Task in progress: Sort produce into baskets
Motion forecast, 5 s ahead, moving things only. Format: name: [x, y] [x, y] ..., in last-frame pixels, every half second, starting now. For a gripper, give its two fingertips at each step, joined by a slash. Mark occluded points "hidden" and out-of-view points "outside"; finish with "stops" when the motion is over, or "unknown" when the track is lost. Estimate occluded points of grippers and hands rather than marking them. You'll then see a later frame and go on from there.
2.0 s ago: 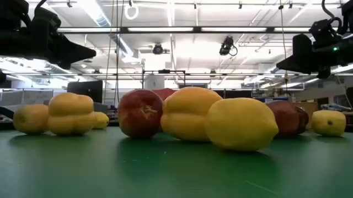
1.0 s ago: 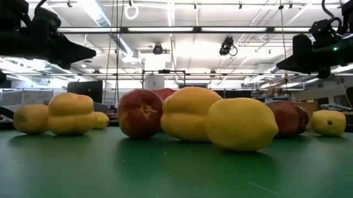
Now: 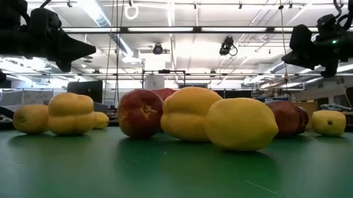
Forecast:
yellow lemon: [99, 120] [99, 120] [99, 120] [99, 120] [104, 119] [113, 90] hidden hidden hidden hidden hidden
yellow bell pepper: [72, 114] [72, 114] [72, 114] [72, 114] [72, 114] [72, 114] [72, 114] [72, 114] [72, 114] [72, 114] [97, 114]
robot's left gripper: [95, 49]/[95, 48] [105, 72]/[107, 69] [108, 92]/[108, 94] [103, 116]/[97, 121] [110, 114]/[108, 118] [113, 88]/[115, 90] [72, 92]/[78, 96] [67, 85]/[77, 82] [45, 75]/[61, 72] [36, 94]/[50, 98] [19, 118]/[28, 125]
robot's right gripper: [281, 58]/[284, 61] [272, 59]/[274, 61] [265, 78]/[268, 81] [254, 73]/[260, 78] [250, 67]/[256, 73] [250, 67]/[255, 73] [251, 74]/[256, 80] [252, 74]/[259, 79] [251, 74]/[258, 80] [252, 77]/[259, 82] [252, 79]/[259, 83]

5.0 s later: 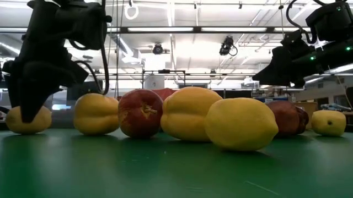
orange-yellow lemon: [29, 119] [53, 107] [85, 89] [80, 103] [76, 113] [74, 117] stops
yellow lemon: [329, 123] [329, 123] [329, 123] [329, 123] [329, 123] [329, 123] [327, 122] [323, 121] [320, 119] [286, 101] [230, 72]
robot's left gripper: [19, 118]/[28, 125] [46, 103]/[49, 109] [80, 83]/[87, 87] [75, 91]/[87, 96] [129, 87]/[138, 84] [151, 88]/[151, 84] [148, 91]/[150, 87] [149, 90]/[151, 87] [150, 89]/[152, 86] [167, 77]/[172, 66] [178, 48]/[179, 33]
robot's right gripper: [252, 79]/[259, 83] [251, 78]/[257, 83] [251, 78]/[256, 83] [252, 79]/[258, 86] [271, 84]/[278, 91] [329, 102]/[332, 107] [328, 117]/[350, 119] [304, 116]/[325, 117] [311, 125]/[326, 125] [240, 77]/[247, 80] [192, 49]/[195, 49]

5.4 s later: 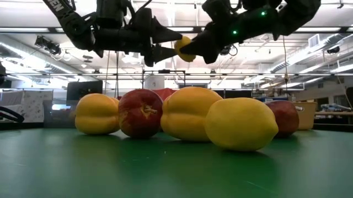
yellow lemon: [186, 49] [178, 50] [147, 72] [111, 87] [93, 92] hidden hidden hidden hidden hidden hidden
yellow lemon: [241, 124] [241, 124] [241, 124] [241, 124] [241, 124] [241, 124] [241, 124] [241, 124] [241, 124] [240, 123] [234, 101]
dark red apple: [279, 118] [279, 118] [279, 118] [279, 118] [279, 118] [279, 118] [279, 118] [290, 119] stops
robot's left gripper: [180, 52]/[182, 37] [179, 58]/[182, 47] [152, 75]/[159, 69] [113, 90]/[124, 89] [91, 94]/[104, 97] [106, 93]/[119, 94] [142, 73]/[141, 60] [168, 30]/outside [240, 74]/[227, 70] [250, 108]/[244, 121] [242, 103]/[244, 105]
robot's right gripper: [181, 51]/[186, 45] [170, 51]/[175, 44] [191, 58]/[202, 52] [190, 79]/[196, 79] [194, 84]/[200, 84] [189, 77]/[193, 80] [205, 84]/[211, 95] [263, 105]/[262, 109] [305, 67]/[297, 81] [332, 59]/[319, 79] [333, 57]/[320, 77]

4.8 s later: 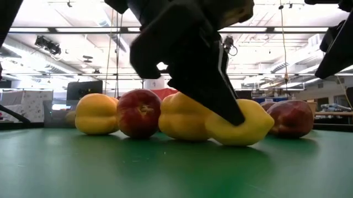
yellow lemon: [239, 123] [209, 68] [136, 56] [92, 79] hidden hidden hidden hidden hidden hidden hidden
yellow bell pepper: [189, 115] [193, 112] [212, 114] [221, 115] stops
robot's left gripper: [242, 115]/[241, 121] [213, 60]/[213, 57] [134, 47]/[138, 46] [86, 80]/[93, 82] [85, 89]/[97, 91] [125, 76]/[134, 70] [135, 66]/[140, 57] [133, 80]/[132, 72] [173, 83]/[170, 72] [175, 77]/[170, 61] [171, 69]/[163, 48]
robot's right gripper: [333, 57]/[320, 77] [339, 59]/[328, 80] [348, 38]/[335, 65] [317, 49]/[311, 68] [333, 56]/[323, 75] outside outside outside outside outside outside

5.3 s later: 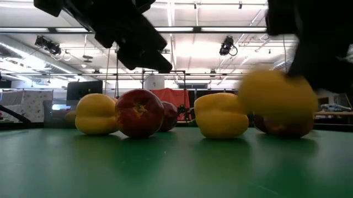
orange-yellow lemon: [277, 97] [212, 31] [172, 26] [131, 51] [103, 83] [70, 112] [58, 119] stops
yellow bell pepper: [99, 114] [99, 114] [99, 114] [99, 114] [99, 114] [99, 114] [99, 114] [99, 114] [99, 114] [99, 114] [84, 114]
robot's left gripper: [172, 68]/[165, 45] [194, 40]/[195, 6] [192, 35]/[193, 14] [121, 53]/[128, 52] [81, 85]/[92, 89] [83, 88]/[97, 92] [122, 71]/[125, 62] [141, 56]/[141, 35] [133, 80]/[131, 65] [133, 88]/[124, 85] [110, 108]/[97, 107]
robot's right gripper: [287, 78]/[288, 99] [213, 21]/[216, 40] [197, 15]/[203, 35] [202, 31]/[208, 51] [201, 34]/[207, 51] [198, 38]/[202, 54] [188, 54]/[193, 62] [184, 61]/[192, 66] [189, 59]/[197, 66] [200, 70]/[209, 77] [207, 73]/[215, 79]

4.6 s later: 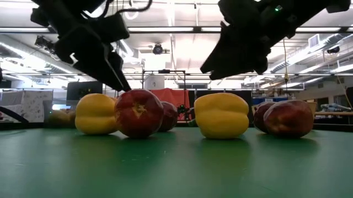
yellow bell pepper: [99, 114] [81, 114] [49, 114] [49, 114] [48, 114] [39, 103] [8, 46] hidden hidden hidden hidden
yellow bell pepper: [221, 115] [221, 115] [221, 115] [220, 115] [214, 115] [210, 115] stops
robot's left gripper: [131, 92]/[122, 90] [107, 113]/[92, 112] [102, 123]/[92, 126] [89, 93]/[74, 95] [65, 98]/[49, 103] [51, 108]/[35, 114] [13, 51]/outside outside outside [77, 59]/[74, 40] [166, 99]/[172, 95]
robot's right gripper: [203, 71]/[211, 78] [207, 72]/[215, 79] [209, 73]/[217, 80] [218, 76]/[225, 83] [239, 103]/[246, 108] [232, 91]/[237, 99] [229, 88]/[227, 94] [231, 84]/[224, 92] [229, 64]/[222, 75] [266, 61]/[257, 68] [315, 80]/[297, 88]

